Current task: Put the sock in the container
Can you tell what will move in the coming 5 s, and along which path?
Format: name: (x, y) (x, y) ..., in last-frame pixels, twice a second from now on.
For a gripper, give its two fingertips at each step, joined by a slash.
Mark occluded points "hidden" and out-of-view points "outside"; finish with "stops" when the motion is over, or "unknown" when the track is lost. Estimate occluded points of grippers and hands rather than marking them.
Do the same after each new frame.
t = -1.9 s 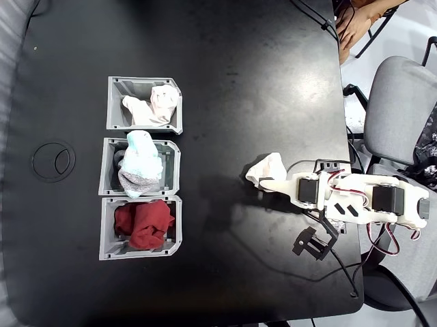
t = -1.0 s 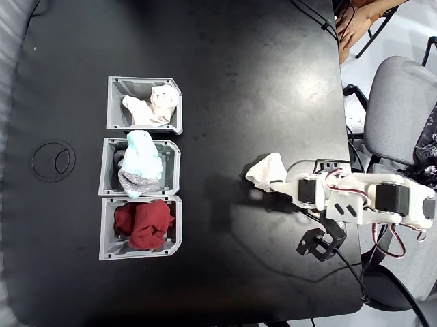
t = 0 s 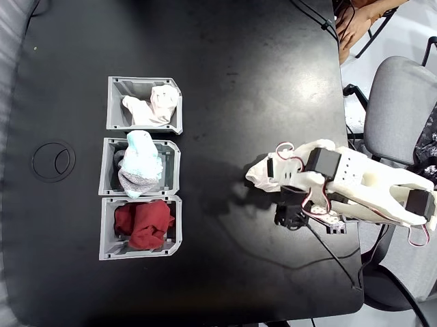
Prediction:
white sock: (266, 172) (266, 172) (266, 172) (267, 172) (268, 171) (269, 170) (263, 166) (247, 155) (223, 125) (180, 95) (143, 98)
gripper: (248, 165)/(248, 165) (250, 159)/(250, 159) (249, 160)/(264, 156) (250, 171)/(268, 160) (252, 170)/(268, 156) (251, 170)/(260, 162) (252, 171)/(253, 170) (231, 153)/(233, 152) (214, 113)/(215, 113) (169, 81)/(171, 82) (124, 83)/(126, 83)

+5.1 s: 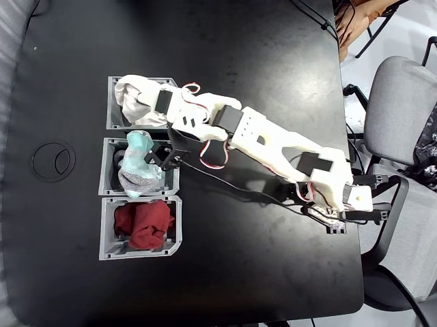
white sock: (136, 99) (136, 108) stops
gripper: (122, 85)/(123, 85) (123, 102)/(125, 102) (130, 105)/(140, 105) (138, 101)/(151, 101) (187, 137)/(187, 137) (286, 191)/(286, 191) (318, 197)/(318, 197) (307, 197)/(307, 197) (264, 188)/(264, 188) (246, 185)/(246, 185) (243, 185)/(243, 185)

